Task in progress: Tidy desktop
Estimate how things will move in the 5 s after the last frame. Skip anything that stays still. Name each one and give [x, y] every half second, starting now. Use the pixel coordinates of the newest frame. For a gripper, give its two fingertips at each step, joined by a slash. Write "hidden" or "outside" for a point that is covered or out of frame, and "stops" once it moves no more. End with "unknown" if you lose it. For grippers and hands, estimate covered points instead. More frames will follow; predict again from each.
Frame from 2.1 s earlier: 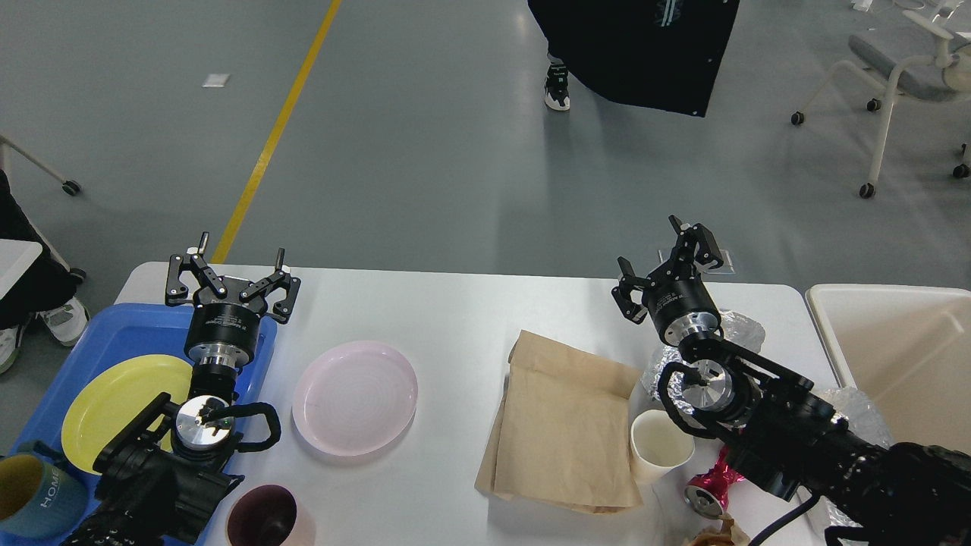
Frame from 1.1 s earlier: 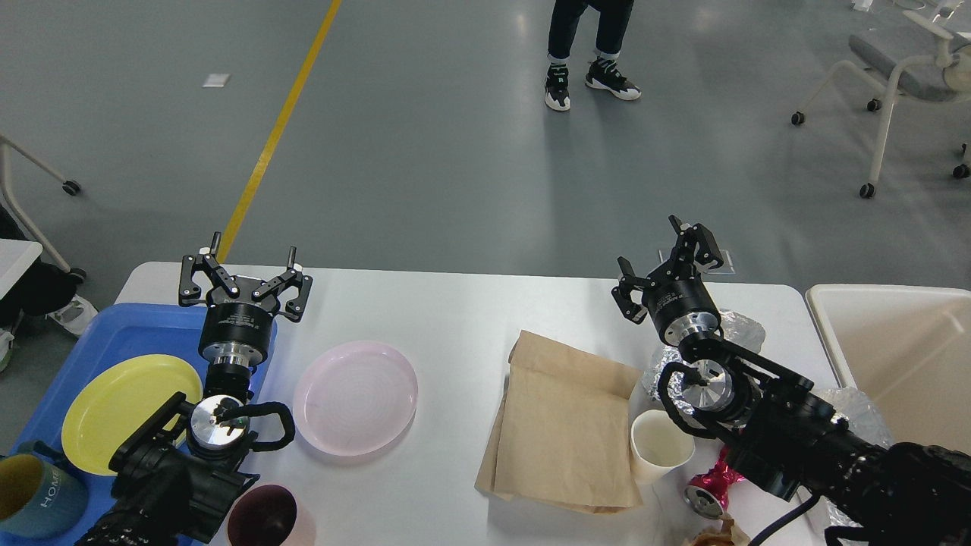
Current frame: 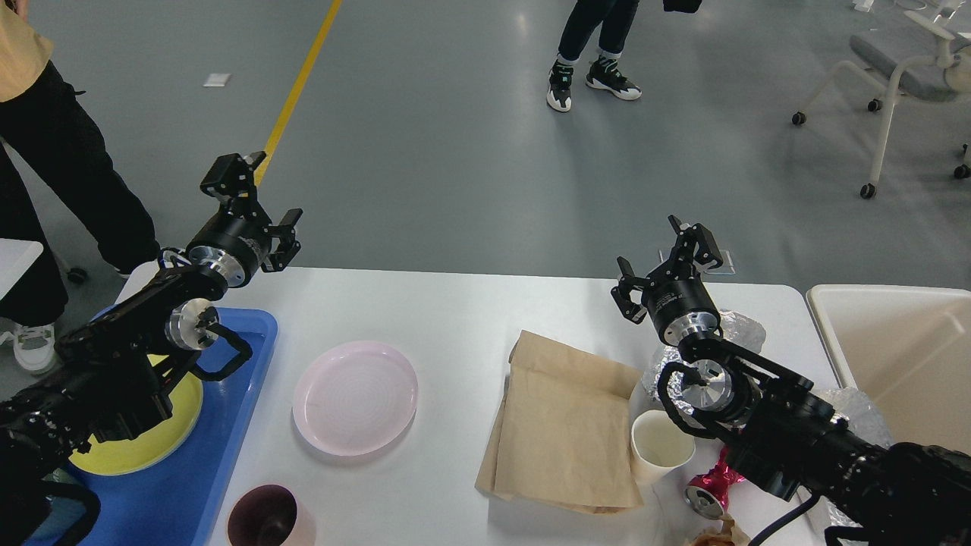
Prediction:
robot's left gripper: [295, 153]/[313, 207] [365, 45]/[353, 103] [403, 18]/[387, 77] [456, 152]/[401, 160] [400, 262]/[341, 253] [388, 256]/[324, 251] [420, 282]/[357, 271] [421, 289]/[359, 278] [422, 292]/[359, 282] [440, 311]/[377, 303] [438, 374]/[373, 367]

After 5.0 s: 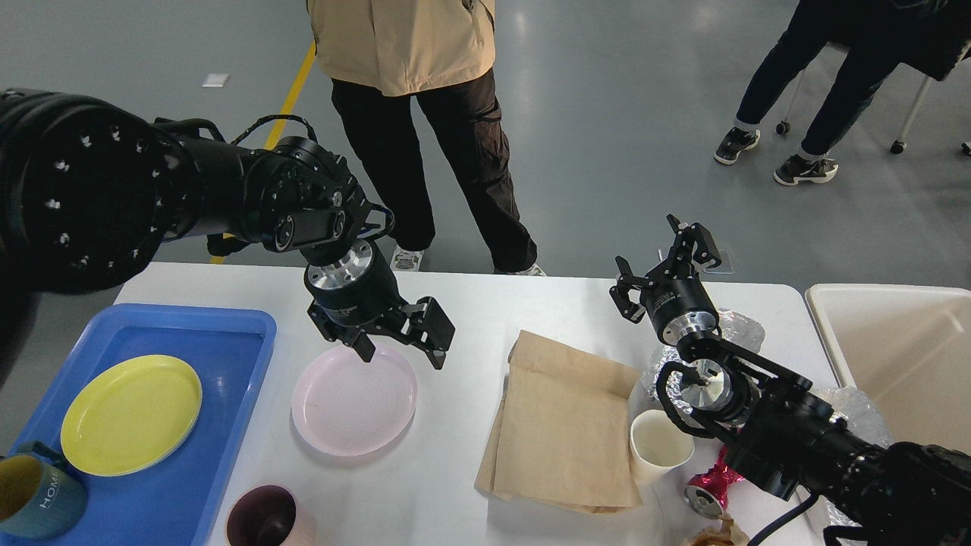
robot's left gripper: [438, 373]/[374, 366] [341, 454]/[265, 447] [279, 478]/[203, 463] [276, 479]/[197, 476] [266, 504]/[188, 497] [252, 513]/[177, 501] [254, 521]/[181, 508] [246, 522]/[178, 510] [251, 522]/[189, 511] [247, 530]/[215, 525] [235, 522]/[235, 522]

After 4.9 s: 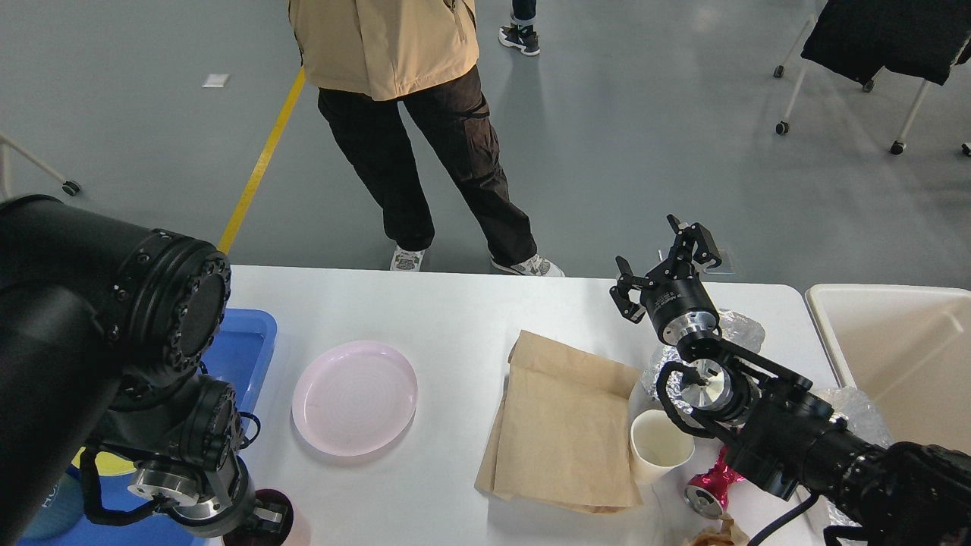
pink mug: [264, 528] [241, 496] [209, 454] [181, 449] [135, 493] [115, 513] stops
robot's left gripper: [235, 524]/[235, 524] [228, 511]/[228, 511] [172, 433]/[172, 433] [144, 437]/[144, 437] [91, 497]/[91, 497] [77, 513]/[77, 513] [122, 503]/[38, 499] [107, 468]/[13, 476] [277, 383]/[201, 406] [316, 392]/[259, 424] [339, 419]/[292, 454]

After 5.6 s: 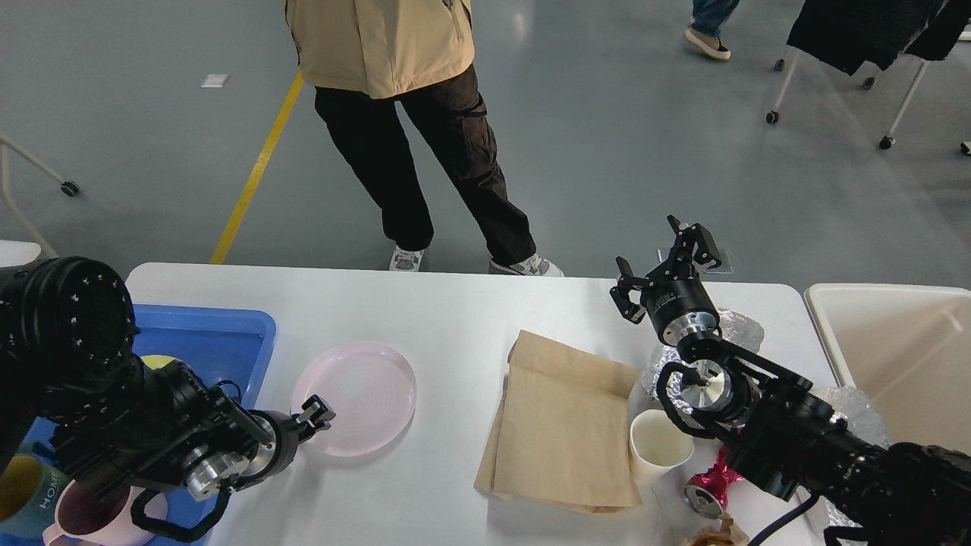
pink plate: [355, 399] [357, 398] [362, 396] [357, 392] [329, 376] [271, 328] [166, 386] [129, 391] [137, 396] [140, 402] [146, 402]
yellow plate: [132, 414] [132, 414] [132, 414] [132, 414] [132, 414] [132, 414] [132, 414] [137, 413] [152, 409] stops
robot's left gripper: [317, 423]/[285, 451] [307, 422]/[299, 429] [311, 430]/[302, 438] [306, 429]/[306, 429] [286, 415]/[286, 415] [181, 329]/[181, 329] [79, 393]/[79, 393] [40, 437]/[40, 437] [60, 429]/[59, 429] [86, 405]/[25, 448] [84, 371]/[27, 420]

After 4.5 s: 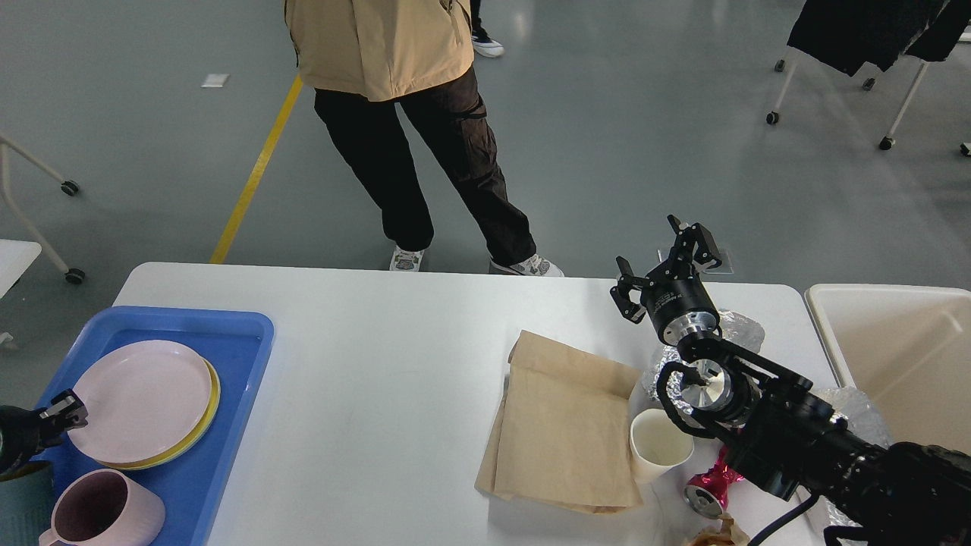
teal mug: [18, 505] [41, 492] [41, 491] [41, 491] [41, 491] [41, 491] [41, 491] [41, 491] [41, 491] [41, 491] hidden
robot's left gripper: [85, 405]/[26, 448] [84, 372]/[27, 421] [64, 326]/outside [250, 239]/[192, 283] [369, 122]/[349, 186] [323, 118]/[326, 179] [298, 118]/[321, 177] [337, 110]/[355, 170] [332, 111]/[350, 171] [342, 140]/[359, 197] [309, 194]/[329, 247]

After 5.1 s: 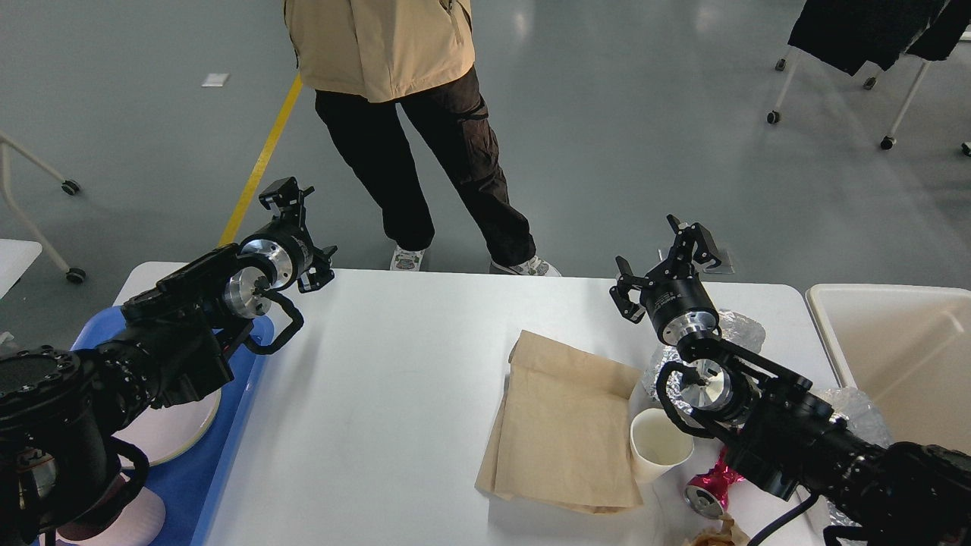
robot's left gripper: [304, 197]/[326, 249] [234, 141]/[273, 181] [216, 146]/[263, 181] [218, 146]/[265, 182] [221, 161]/[273, 197] [235, 194]/[293, 223] [246, 203]/[303, 233] stops
robot's right gripper: [671, 216]/[625, 254] [671, 217]/[625, 254] [671, 217]/[625, 254] [672, 217]/[625, 255] [672, 216]/[625, 254] [672, 217]/[626, 254] [671, 217]/[625, 254] [713, 232]/[656, 255] [713, 236]/[655, 258] [720, 128]/[674, 174] [746, 6]/[751, 65]

